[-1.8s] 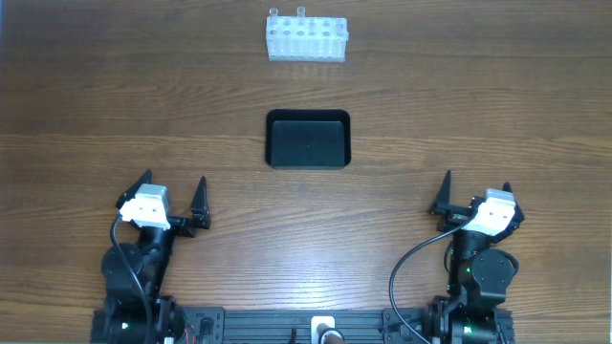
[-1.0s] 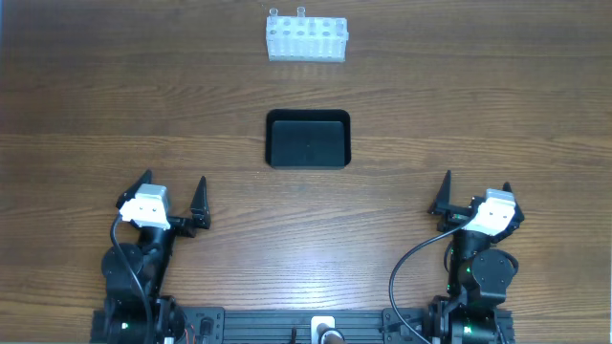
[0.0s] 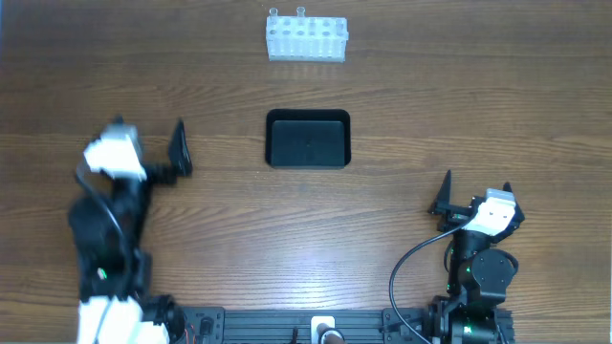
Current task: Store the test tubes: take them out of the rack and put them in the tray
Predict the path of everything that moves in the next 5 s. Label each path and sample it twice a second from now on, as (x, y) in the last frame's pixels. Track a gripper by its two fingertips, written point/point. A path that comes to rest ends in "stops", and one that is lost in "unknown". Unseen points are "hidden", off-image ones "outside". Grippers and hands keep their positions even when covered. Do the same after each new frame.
left gripper: (119, 116)/(181, 118) (163, 51)/(228, 53) (194, 9)/(263, 11) (212, 9)/(281, 10) (230, 13)/(294, 15) (238, 9)/(296, 11) (253, 11)/(286, 12) (262, 12)/(280, 13) (267, 13)/(280, 14) stops

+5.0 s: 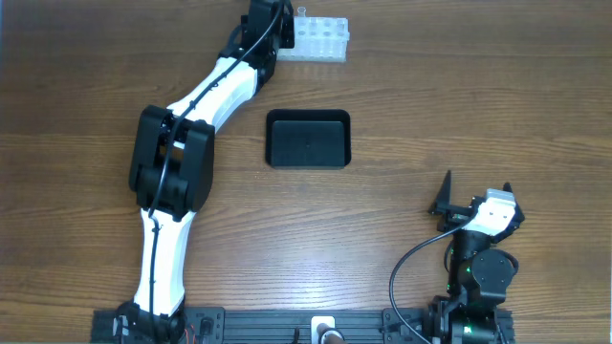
clear test tube: hidden hidden hidden (270, 97) (281, 123) (281, 135) (279, 140) stops
left gripper: (269, 15)/(280, 16) (247, 12)/(258, 13) (224, 8)/(237, 10) (265, 81)/(276, 82) (276, 107)/(287, 108) (277, 118)/(288, 119) (272, 117)/(291, 119) (248, 67)/(287, 70) (231, 0)/(282, 2) (256, 0)/(295, 3) (267, 0)/(305, 5)

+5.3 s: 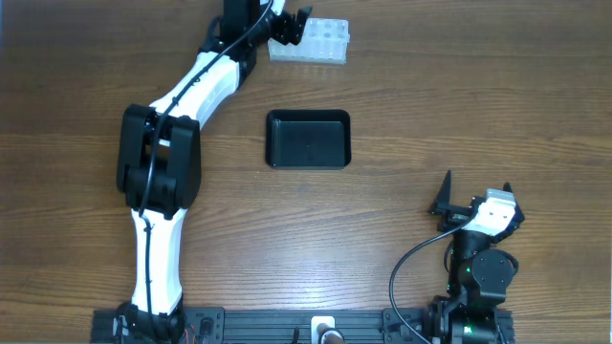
clear test tube: (302, 29) (302, 29) (302, 29) (301, 28) (300, 28) (300, 28) (300, 28) hidden (268, 71) (298, 108) (293, 128)
left gripper: (274, 0)/(312, 8) (277, 0)/(313, 8) (291, 0)/(313, 14) (295, 3)/(311, 13) (298, 6)/(309, 11) (298, 6)/(309, 11) (298, 6)/(309, 11) outside (263, 52)/(274, 54) (293, 92)/(304, 93) (288, 111)/(298, 112)

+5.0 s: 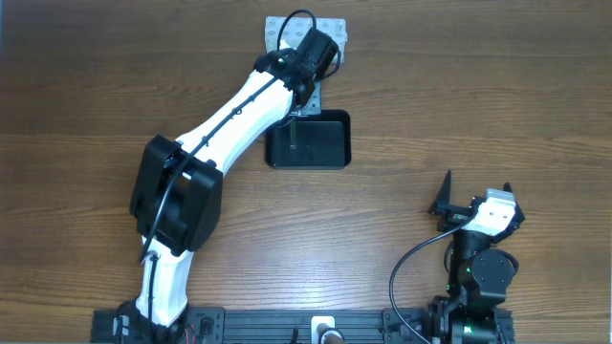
clear test tube: (293, 128) (292, 137) (292, 141) (290, 141) (287, 141) stops
left gripper: (288, 111)/(298, 112) (287, 119)/(297, 120) (285, 123)/(300, 124) (226, 133)/(256, 132) (153, 145)/(202, 140) (99, 157)/(162, 151) (121, 167)/(180, 166) (129, 171)/(185, 171) stops
right gripper: (449, 170)/(507, 183) (449, 170)/(507, 183) (449, 170)/(507, 183) (449, 170)/(507, 183) (449, 170)/(507, 183) (449, 170)/(507, 183) (449, 170)/(507, 183) (449, 170)/(507, 183) (449, 170)/(507, 183) (449, 169)/(507, 180) (427, 145)/(488, 152)

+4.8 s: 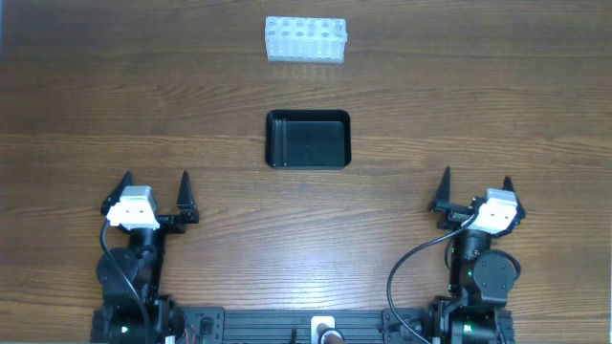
right gripper: (448, 166)/(508, 176) (395, 113)/(460, 116) (341, 60)/(411, 56) (307, 41)/(377, 36) (277, 30)/(346, 25) (280, 29)/(335, 25) (291, 31)/(329, 28) (302, 32)/(323, 31) (307, 33)/(320, 32) stops

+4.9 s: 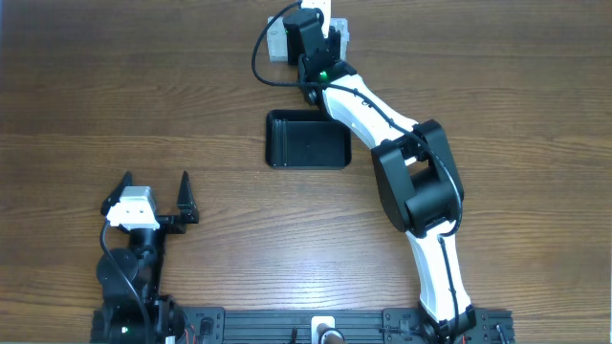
clear test tube: hidden hidden hidden (323, 113) (313, 136) (312, 141) (314, 134) stops
right gripper: (309, 35)/(319, 34) (321, 22)/(332, 21) (328, 28)/(339, 27) (317, 97)/(329, 96) (308, 119)/(319, 118) (304, 125)/(317, 124) (298, 108)/(331, 105) (313, 22)/(378, 19) (318, 13)/(381, 9) (328, 20)/(367, 17) (337, 25)/(355, 24)

